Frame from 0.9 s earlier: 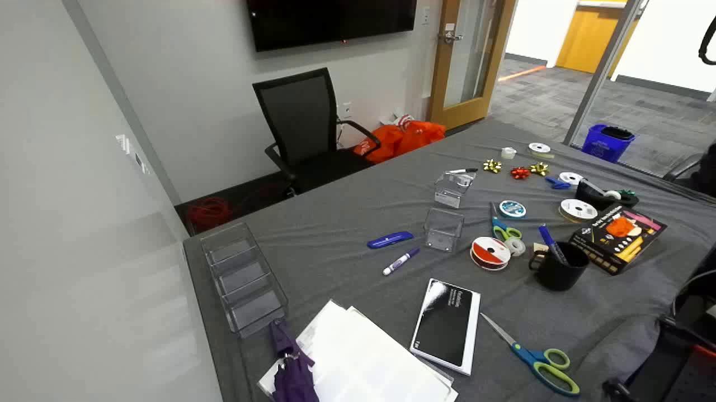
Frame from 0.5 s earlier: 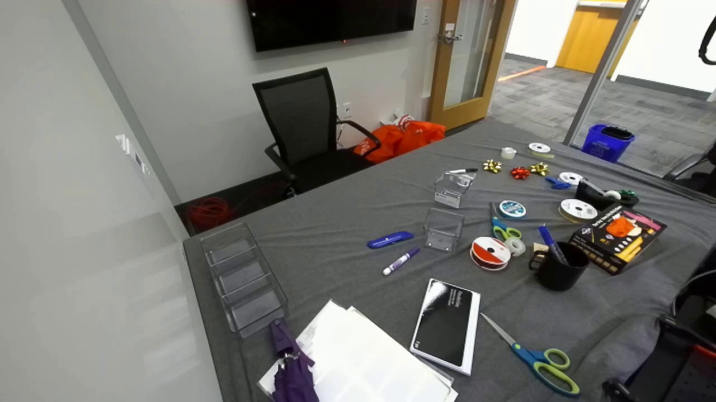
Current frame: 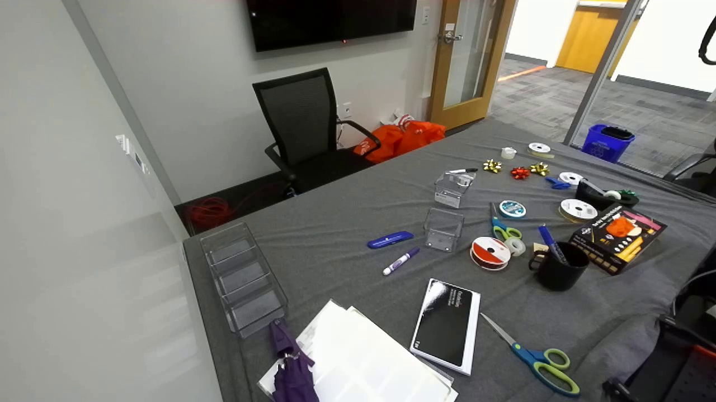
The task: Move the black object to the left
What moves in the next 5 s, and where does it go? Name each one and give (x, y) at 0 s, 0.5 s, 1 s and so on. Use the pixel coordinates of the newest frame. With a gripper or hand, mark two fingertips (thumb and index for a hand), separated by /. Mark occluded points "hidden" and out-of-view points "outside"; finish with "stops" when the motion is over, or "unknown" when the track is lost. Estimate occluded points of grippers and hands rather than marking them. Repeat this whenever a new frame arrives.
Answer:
gripper: outside outside/(709, 142) (682, 127)/(663, 140) (665, 110)/(653, 125) (655, 121)/(643, 135) (635, 152)/(623, 165) (631, 174)/(622, 187) (615, 180)/(608, 192) (612, 173)/(607, 186) (613, 177)/(608, 189) (617, 185)/(611, 197)

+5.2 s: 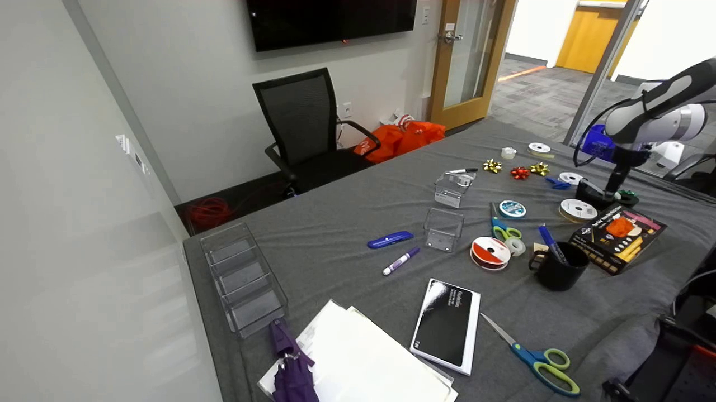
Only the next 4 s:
black tape dispenser: (600, 198) (600, 198) (599, 198) (592, 182) (585, 166) (556, 166) (540, 180) (530, 190) (530, 190)
human hand: outside outside outside outside (703, 100)/(693, 108) (681, 122)/(667, 123) (677, 144)/(662, 143) (688, 141)/(671, 140) outside
gripper: (616, 187)/(609, 200) (609, 195)/(605, 204) (608, 194)/(603, 202) (604, 185)/(600, 193) (590, 165)/(583, 172) (563, 165)/(550, 169) (548, 179)/(533, 182) (539, 185)/(520, 186) (550, 168)/(527, 170)

